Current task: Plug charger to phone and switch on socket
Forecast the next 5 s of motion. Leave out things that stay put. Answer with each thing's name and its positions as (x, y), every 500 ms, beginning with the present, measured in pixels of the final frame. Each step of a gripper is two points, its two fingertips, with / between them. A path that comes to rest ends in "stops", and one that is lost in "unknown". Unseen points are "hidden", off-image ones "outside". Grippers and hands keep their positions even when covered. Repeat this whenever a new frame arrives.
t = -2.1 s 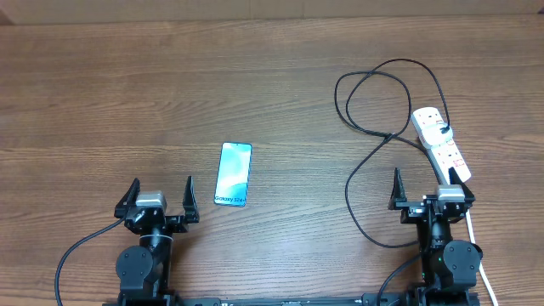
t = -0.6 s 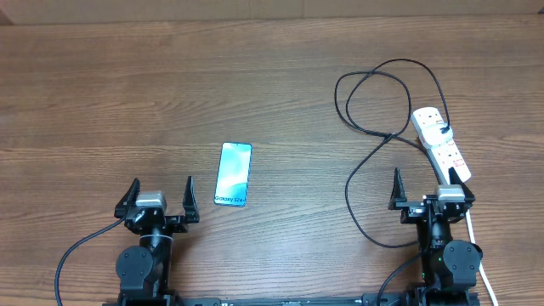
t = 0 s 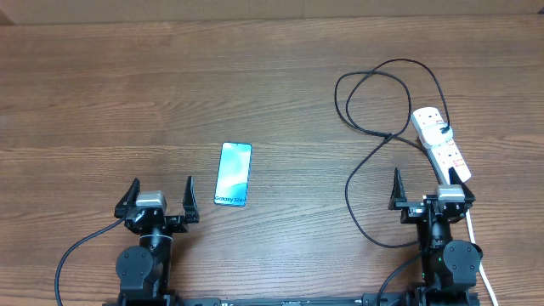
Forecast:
robot's left gripper: (139, 181)/(185, 179) (139, 181)/(185, 179) (139, 181)/(185, 179) (139, 181)/(185, 179) (139, 181)/(186, 179) (140, 180)/(187, 179) (156, 178)/(201, 185) (128, 166)/(184, 174) (114, 113)/(174, 119) (132, 97)/(185, 93) (165, 122)/(213, 120)

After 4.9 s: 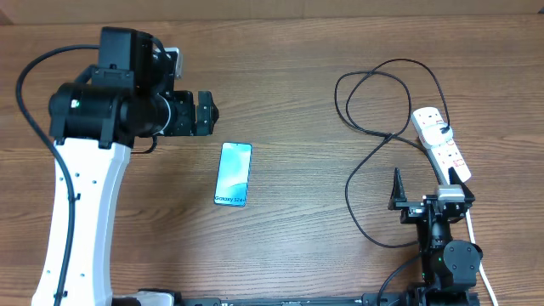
robot's left gripper: (164, 117)/(212, 115) (176, 132)/(221, 130) (200, 140)/(244, 143) (202, 159)/(244, 162) (206, 159)/(246, 161) (208, 155)/(248, 157) (208, 153)/(248, 155) (209, 153)/(249, 155) (215, 168)/(252, 170) (214, 167)/(251, 170) (217, 170)/(248, 172)

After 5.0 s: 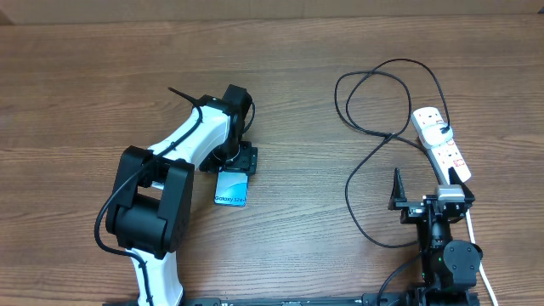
blue-screen Galaxy phone: (233, 174) (233, 174) (239, 178) (253, 166) (267, 149) (272, 139) stops
robot's left gripper: (217, 170)/(248, 172) (220, 171)/(245, 172) (227, 175)/(251, 175) (244, 166)/(261, 161) (265, 149)/(272, 140) (271, 142)/(272, 126) (271, 144)/(272, 123) (271, 144)/(272, 123) (271, 143)/(272, 122) (269, 144)/(272, 129) (268, 144)/(273, 130)

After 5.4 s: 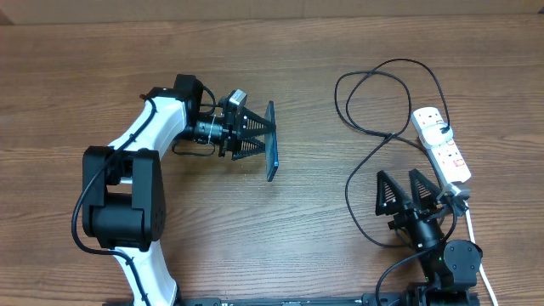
black charger cable: (389, 139) (389, 139) (389, 139) (389, 139) (389, 139) (389, 141) (389, 148) (388, 160) stops
robot's left gripper: (268, 144)/(273, 130) (268, 144)/(273, 130) (268, 144)/(273, 130) (268, 144)/(273, 130) (268, 144)/(273, 130) (268, 144)/(273, 130) (268, 144)/(273, 130) (268, 142)/(273, 128) (262, 148)/(271, 134) (257, 151)/(269, 137) (257, 152)/(269, 137)
robot's right gripper: (381, 173)/(411, 171) (383, 165)/(414, 175) (366, 130)/(396, 145) (373, 128)/(395, 143) (367, 135)/(387, 147) (379, 141)/(379, 141) (368, 153)/(368, 153) (333, 219)/(333, 219) (323, 223)/(323, 223) (333, 203)/(333, 203) (334, 207)/(349, 207)

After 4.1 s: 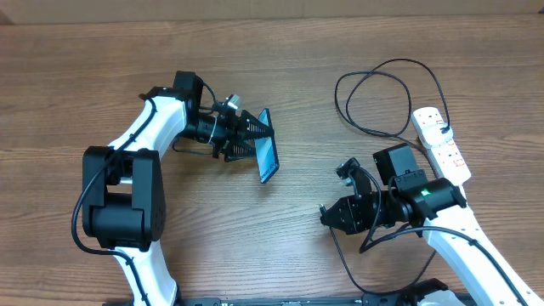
blue-screen Galaxy phone: (266, 145) (266, 147) (265, 148) (265, 148) (265, 149) (266, 149) (266, 149) (266, 149) (290, 144) (277, 141) (261, 136)
robot's left gripper: (259, 150)/(270, 135) (257, 151)/(269, 137) (257, 152)/(269, 137) (257, 152)/(269, 137) (257, 153)/(269, 138) (258, 153)/(270, 137) (261, 153)/(271, 136) (259, 157)/(273, 132) (215, 158)/(241, 133) (166, 154)/(195, 140) (223, 170)/(225, 151)
robot's right gripper: (324, 220)/(324, 220) (338, 198)/(339, 198) (326, 206)/(356, 207) (320, 163)/(362, 172) (274, 173)/(314, 182) (258, 167)/(286, 170) (260, 163)/(270, 164) (267, 164)/(268, 164) (288, 158)/(288, 158) (283, 160)/(283, 160) (261, 149)/(261, 149)

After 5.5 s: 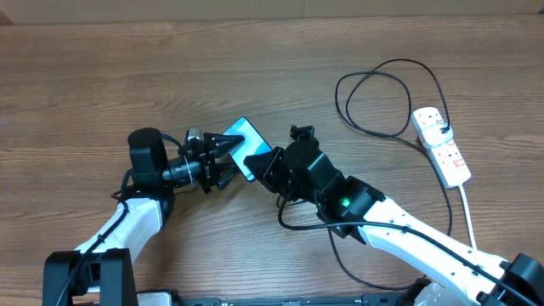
blue-screen Galaxy phone: (249, 150) (248, 152) (245, 153) (241, 155) (237, 157) (233, 161) (221, 162) (218, 156) (219, 139) (233, 140) (247, 141)
black charger cable: (386, 160) (386, 160) (386, 160) (386, 160) (386, 160) (386, 160) (386, 160) (383, 161) (371, 162) (367, 159) (363, 157)
robot's left gripper: (245, 163)/(244, 142) (246, 149)/(245, 139) (249, 148)/(249, 145) (250, 148)/(250, 148) (237, 157)/(237, 157) (238, 160)/(238, 159) (225, 156)/(225, 156) (221, 151)/(221, 151) (224, 131)/(224, 131) (250, 125)/(250, 125) (253, 134)/(253, 134)
robot's right gripper: (249, 160)/(249, 160) (244, 164)/(244, 164) (243, 163)/(243, 163) (248, 164)/(255, 182) (293, 161)/(330, 170) (313, 200)/(348, 200) (315, 216)/(333, 216) (317, 223)/(317, 223) (291, 226)/(291, 226) (274, 216)/(274, 216) (269, 207)/(269, 207)

